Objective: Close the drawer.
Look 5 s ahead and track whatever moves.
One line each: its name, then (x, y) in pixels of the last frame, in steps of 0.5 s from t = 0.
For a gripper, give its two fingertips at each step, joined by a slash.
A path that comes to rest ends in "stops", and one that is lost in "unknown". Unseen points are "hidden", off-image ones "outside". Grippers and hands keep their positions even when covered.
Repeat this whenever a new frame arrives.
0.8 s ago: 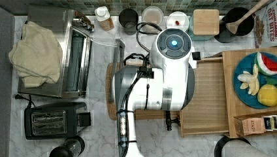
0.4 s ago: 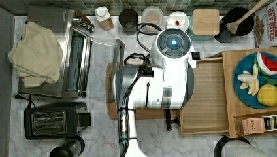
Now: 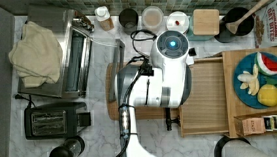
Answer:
wooden drawer with black handle: (201, 97) (201, 97) (201, 97) (201, 97) (201, 97) (205, 97) (214, 96) (230, 95) (240, 94) stops
gripper: (159, 75)/(156, 73) (155, 81)/(151, 80) (151, 80)/(148, 79) (149, 87)/(146, 87) (152, 92)/(149, 92) (166, 94)/(163, 94) (177, 94)/(174, 94) (198, 93)/(195, 94) (210, 92)/(207, 92) stops

